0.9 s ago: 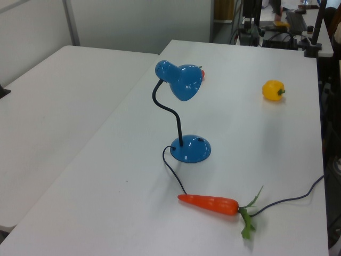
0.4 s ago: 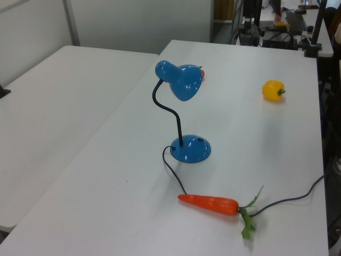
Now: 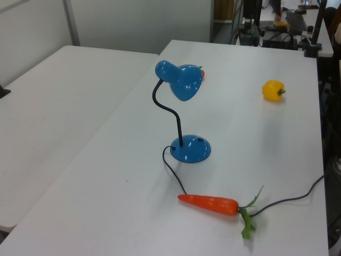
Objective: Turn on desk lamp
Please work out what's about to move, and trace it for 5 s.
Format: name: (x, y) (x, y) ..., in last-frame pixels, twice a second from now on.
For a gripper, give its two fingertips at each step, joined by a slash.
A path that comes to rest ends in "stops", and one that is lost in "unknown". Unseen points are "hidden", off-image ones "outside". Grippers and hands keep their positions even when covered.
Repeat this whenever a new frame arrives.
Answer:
gripper: (254, 19)/(248, 28) (251, 27)/(250, 29) (249, 39)/(249, 39) (233, 77)/(233, 77) (224, 106)/(224, 106) (211, 125)/(211, 126) (205, 133)/(205, 133) (201, 136)/(201, 136) (201, 138)/(201, 138) (199, 139)/(199, 139) (199, 140)/(199, 140)

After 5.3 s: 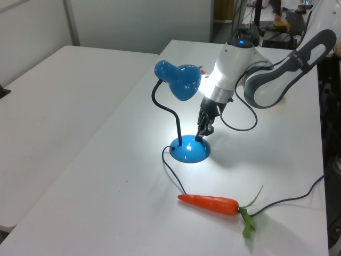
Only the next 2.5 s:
gripper: (198, 140)/(198, 140) (203, 136)/(203, 136) (218, 119)/(218, 119) (235, 72)/(235, 72) (243, 43)/(243, 44) (250, 31)/(245, 36)

